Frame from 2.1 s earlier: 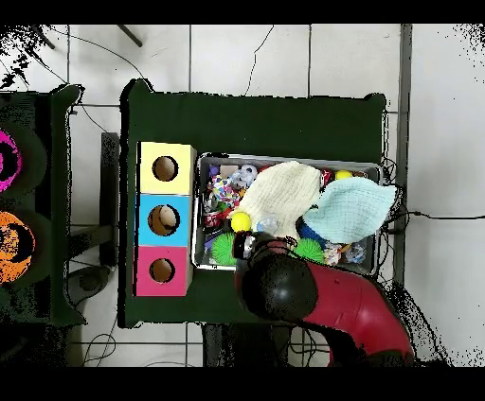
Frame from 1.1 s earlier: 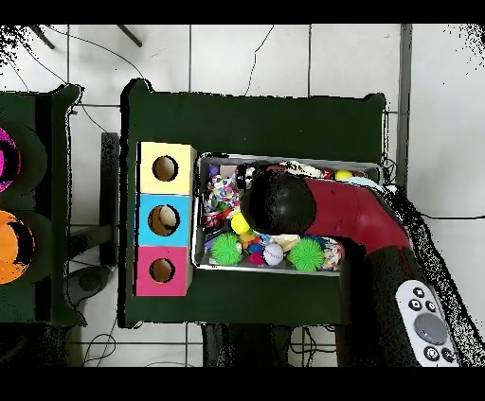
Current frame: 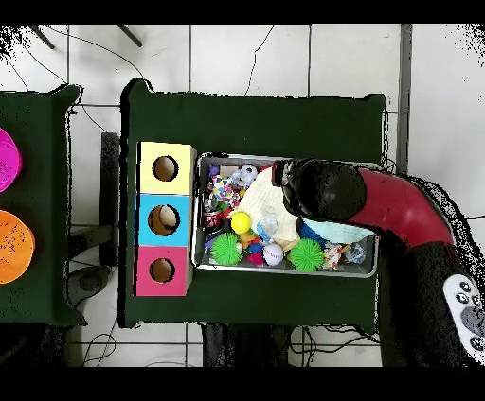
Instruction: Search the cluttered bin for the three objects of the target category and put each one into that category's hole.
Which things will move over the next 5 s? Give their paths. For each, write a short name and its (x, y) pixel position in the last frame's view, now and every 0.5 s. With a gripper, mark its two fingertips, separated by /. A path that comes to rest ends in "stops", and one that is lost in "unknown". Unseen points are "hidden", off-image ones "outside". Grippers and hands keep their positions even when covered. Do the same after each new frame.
gripper: (288, 168)/(305, 169) (293, 195)/(310, 196) (261, 206)/(277, 205) (238, 208)/(253, 206) (238, 213)/(253, 211) (245, 213)/(261, 211) (258, 210)/(275, 209) (280, 211)/(297, 212) (275, 217)/(292, 217) (260, 231)/(275, 230) (258, 235)/(272, 234)

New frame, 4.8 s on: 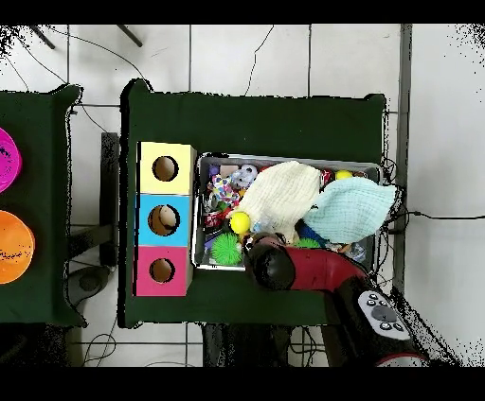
blue and white wrapped packet: (264, 226) (267, 230) (270, 227) (275, 219) (276, 211) (276, 204) (278, 200) (279, 199) (287, 194) (292, 187) (289, 197)
yellow ball: (240, 222) (230, 228) stops
cream cloth: (279, 200) (279, 200) (279, 200) (280, 197) (280, 194) (280, 191) stops
gripper: (256, 235)/(270, 234) (261, 233)/(274, 232) (264, 229)/(278, 228) (270, 225)/(283, 224) (267, 216)/(280, 215) (269, 209)/(283, 208) (272, 207)/(285, 207) (272, 207)/(284, 207) (278, 200)/(292, 200) (287, 191)/(302, 192) (280, 196)/(295, 198)

